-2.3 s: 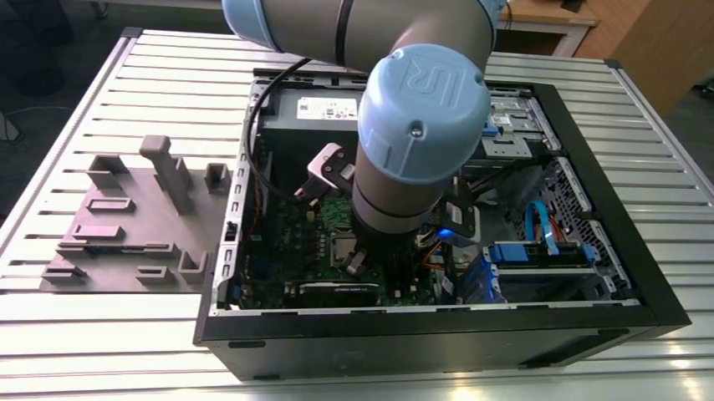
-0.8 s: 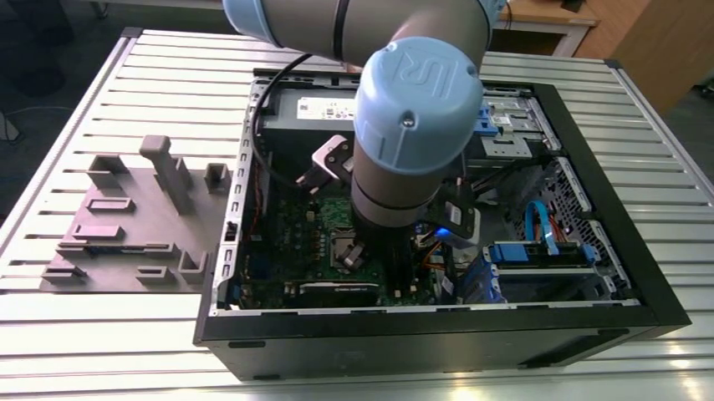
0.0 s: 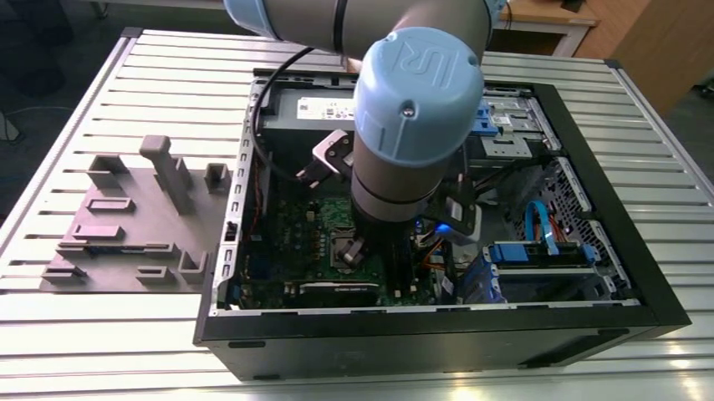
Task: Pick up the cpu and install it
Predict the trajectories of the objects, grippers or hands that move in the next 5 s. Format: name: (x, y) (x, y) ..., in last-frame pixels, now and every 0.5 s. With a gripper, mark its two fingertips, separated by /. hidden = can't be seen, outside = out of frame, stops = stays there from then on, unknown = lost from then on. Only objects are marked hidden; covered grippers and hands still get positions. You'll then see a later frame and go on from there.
gripper: (380, 250)/(380, 250) (381, 248)/(381, 249) (382, 246)/(382, 246) (382, 244)/(382, 244) (383, 241)/(383, 241) (383, 238)/(383, 238) (384, 234)/(384, 235) (384, 232)/(384, 232) (384, 229)/(384, 229) stops

